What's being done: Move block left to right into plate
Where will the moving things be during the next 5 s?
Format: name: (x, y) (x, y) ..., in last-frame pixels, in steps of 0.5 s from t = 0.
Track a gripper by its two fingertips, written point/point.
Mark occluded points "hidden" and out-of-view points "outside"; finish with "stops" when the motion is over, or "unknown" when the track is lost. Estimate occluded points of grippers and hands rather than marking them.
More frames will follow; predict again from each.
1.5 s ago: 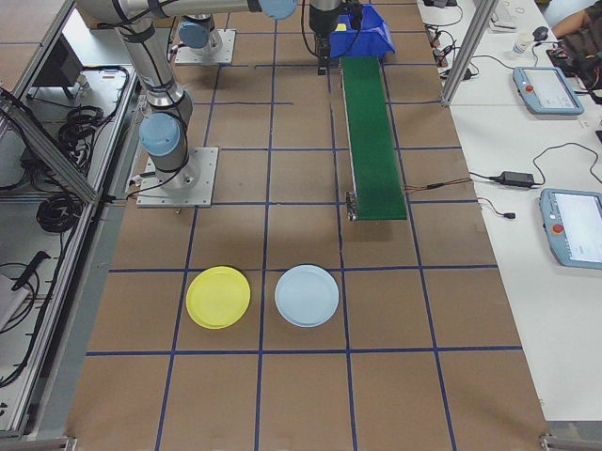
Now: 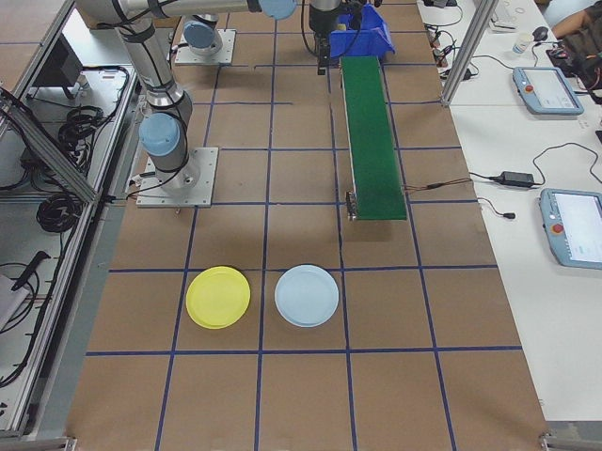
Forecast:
yellow cube: hidden hidden hidden hidden (361, 10) (362, 21) (363, 41) (364, 56) (366, 63) (367, 68) (368, 73)
robot's left gripper: (353, 24)/(352, 35) (348, 27)/(348, 37) (343, 31)/(343, 40) (342, 33)/(342, 40) (355, 13)/(355, 20) (370, 11)/(371, 18) (369, 42)/(369, 50) (367, 47)/(365, 61) (369, 37)/(368, 50) (371, 15)/(369, 28) (378, 7)/(372, 19)

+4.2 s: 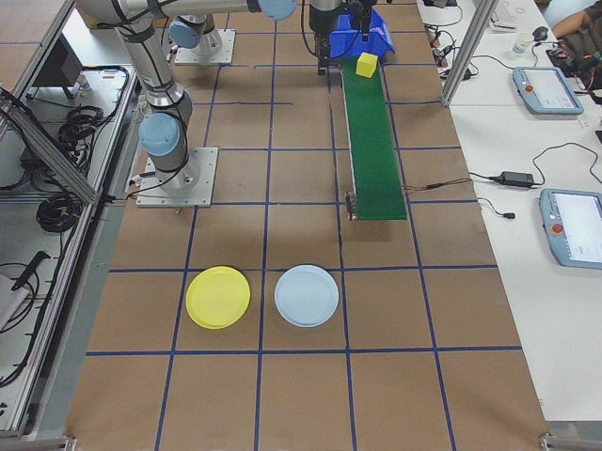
yellow cube: (367, 65) (367, 70) (368, 75) (369, 81) (370, 87) (371, 93) (372, 99) (373, 105) (374, 112) (375, 118) (376, 125)
purple cube: hidden hidden hidden hidden hidden hidden hidden (370, 17) (366, 31) (364, 39) hidden
robot's left gripper: (369, 29)/(367, 42) (372, 9)/(370, 22) (382, 8)/(374, 20) (388, 16)/(374, 27) (384, 28)/(370, 37) (383, 38)/(377, 41) (383, 30)/(377, 33) (372, 0)/(367, 5) (365, 3)/(362, 8) (369, 49)/(368, 57) (369, 51)/(369, 65)
robot's right gripper: (320, 54)/(322, 75) (320, 54)/(322, 75) (320, 55)/(323, 75) (320, 55)/(323, 76) (320, 55)/(323, 76) (320, 55)/(323, 76) (320, 55)/(323, 76) (321, 55)/(323, 76) (321, 55)/(323, 76) (323, 58)/(325, 78) (350, 93)/(350, 116)

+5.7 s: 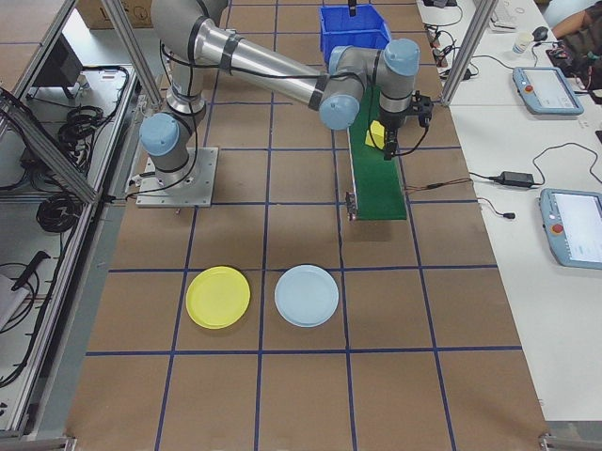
yellow cube: (377, 134) (379, 143) (380, 150) (381, 157) (373, 170) (349, 191) (325, 212) (294, 237) (246, 273) (218, 296) (219, 300)
purple cube: hidden hidden hidden hidden hidden hidden hidden (374, 113) (375, 120) (376, 127) (377, 133)
robot's left gripper: (354, 4)/(355, 16) outside outside outside stops
robot's right gripper: (388, 135)/(388, 158) (394, 139)/(388, 162) (393, 138)/(384, 161) (395, 143)/(385, 166) (392, 154)/(385, 170) (386, 171)/(385, 175) (364, 190)/(364, 195) (285, 236)/(284, 241) (226, 272)/(223, 280) (223, 272)/(212, 301) (227, 274)/(214, 304)

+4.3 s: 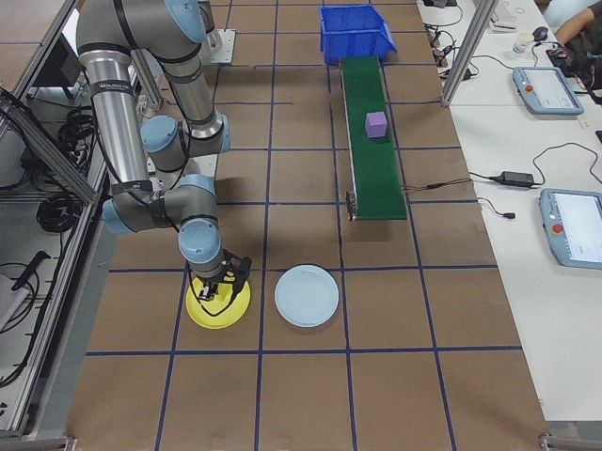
purple cube: (375, 124) (376, 131) (378, 138) (378, 141) hidden (381, 163) (382, 168) (383, 176) (373, 193) (351, 221) (329, 248)
robot's right gripper: (221, 276)/(214, 294) (224, 274)/(212, 304) (248, 271)/(237, 301) (329, 224)/(325, 252) (370, 177)/(369, 204) (381, 158)/(380, 184) (384, 157)/(386, 182) (386, 160)/(390, 183) (385, 179)/(387, 186) (380, 192)/(380, 196) (338, 234)/(338, 240)

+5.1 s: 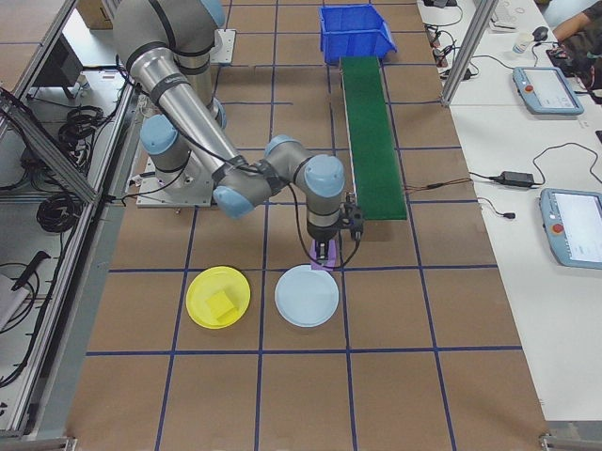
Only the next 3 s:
purple cube: (323, 256) (310, 280) (301, 297) stops
robot's right gripper: (322, 251)/(322, 259) (301, 277)/(298, 304) (308, 275)/(302, 305) (332, 210)/(330, 235) (335, 108)/(333, 128) (323, 54)/(320, 74) (320, 55)/(319, 74)

